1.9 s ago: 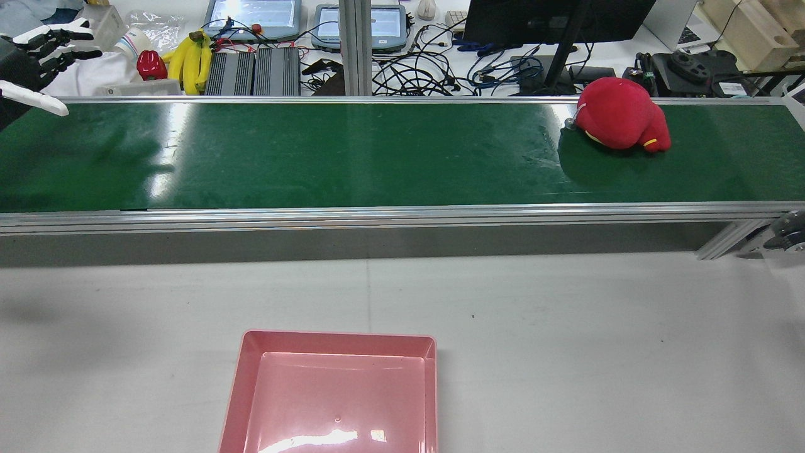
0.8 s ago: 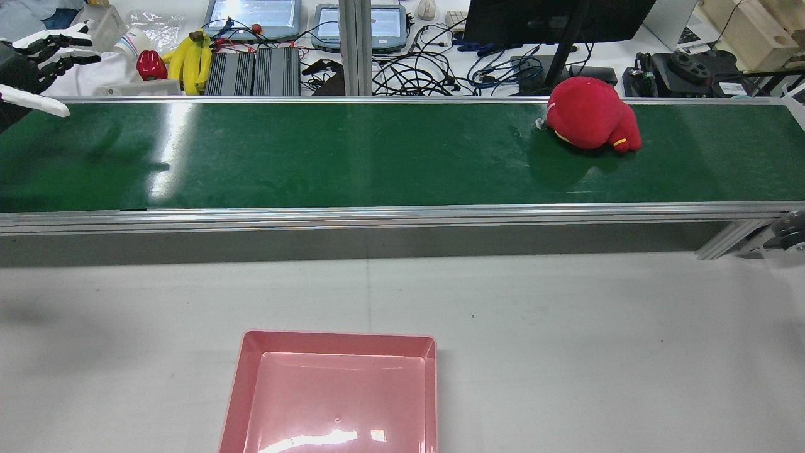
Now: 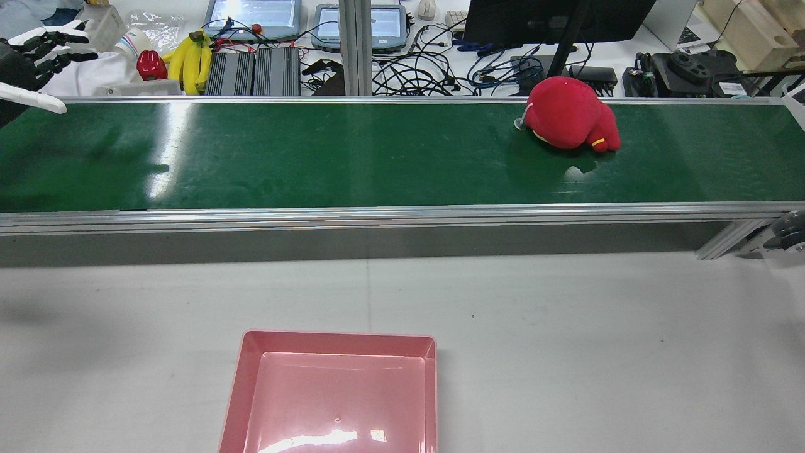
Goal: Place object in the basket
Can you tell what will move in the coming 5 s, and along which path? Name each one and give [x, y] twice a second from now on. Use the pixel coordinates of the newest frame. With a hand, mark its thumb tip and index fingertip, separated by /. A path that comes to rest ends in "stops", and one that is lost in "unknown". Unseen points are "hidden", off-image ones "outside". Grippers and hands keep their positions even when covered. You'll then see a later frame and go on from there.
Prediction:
red plush toy: [570, 115] [556, 115] [541, 115] [528, 115] [513, 115] [499, 115] [484, 115] [469, 114] [454, 113] [440, 113] [425, 113]

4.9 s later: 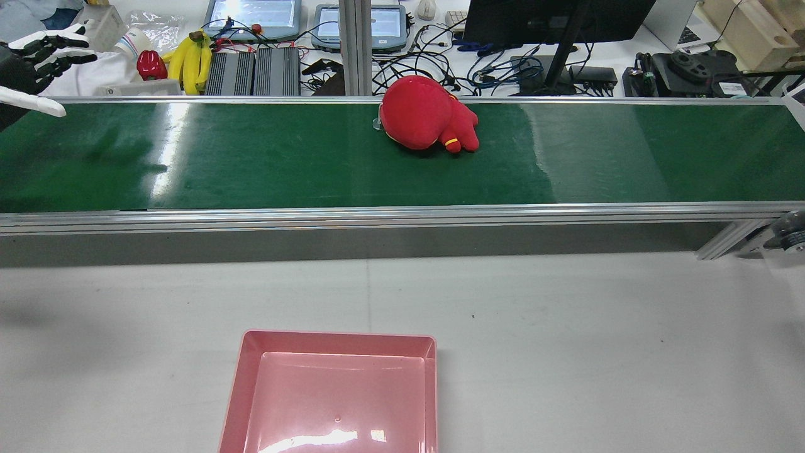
red plush toy: [426, 113] [411, 113] [396, 113] [379, 113] [364, 113] [349, 113] [335, 113] [320, 113] [305, 113] [289, 113] [274, 113]
left robot hand: [64, 113]/[97, 58] [63, 112]/[96, 58] [63, 112]/[96, 59] [63, 113]/[96, 60] [63, 113]/[96, 60] [61, 116]/[94, 63] [61, 116]/[94, 63] [68, 115]/[96, 61] [78, 113]/[99, 53] [101, 115]/[116, 48] [132, 127]/[143, 58]

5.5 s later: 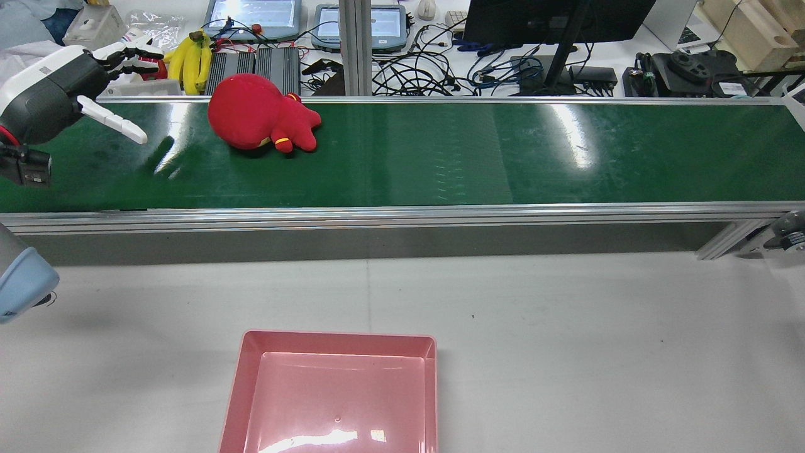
red plush toy: [260, 113] [245, 113] [229, 113] [214, 113] [205, 115] [205, 115] [224, 124] [288, 242] [353, 359] [345, 396] [331, 420]
left robot hand: [146, 140]/[159, 69] [165, 131]/[175, 62] [181, 127]/[183, 59] [190, 136]/[199, 66] [198, 141]/[207, 73] [205, 140]/[207, 76] [228, 149]/[227, 81] [287, 273]/[300, 197] [347, 396]/[373, 312] [333, 432]/[382, 335] [313, 452]/[384, 346]

